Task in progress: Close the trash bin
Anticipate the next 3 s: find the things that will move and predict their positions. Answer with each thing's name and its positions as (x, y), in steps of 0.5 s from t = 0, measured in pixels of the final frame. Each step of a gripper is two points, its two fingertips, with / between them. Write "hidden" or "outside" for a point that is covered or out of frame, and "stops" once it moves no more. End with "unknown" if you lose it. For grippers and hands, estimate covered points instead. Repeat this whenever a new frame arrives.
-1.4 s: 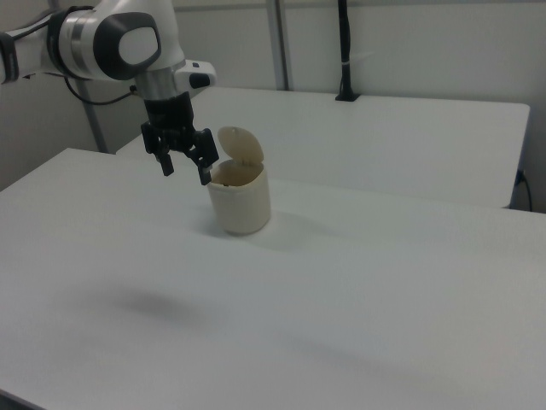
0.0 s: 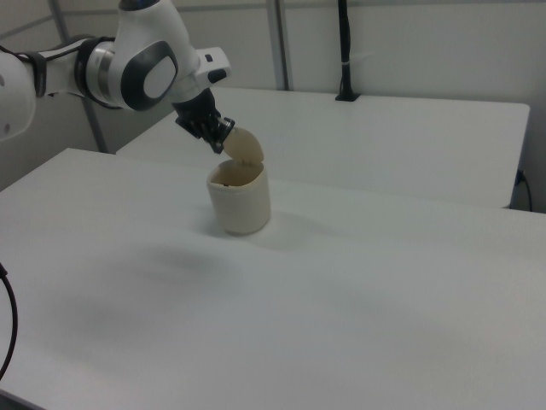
beige trash bin lid: (241, 146) (241, 146) (241, 146) (239, 159) (237, 174) stops
gripper: (220, 152)/(220, 152) (236, 108)/(236, 108) (242, 117)/(242, 117) (234, 151)/(234, 151) (232, 175)/(232, 175) (232, 176)/(230, 176) (218, 186)/(190, 179)

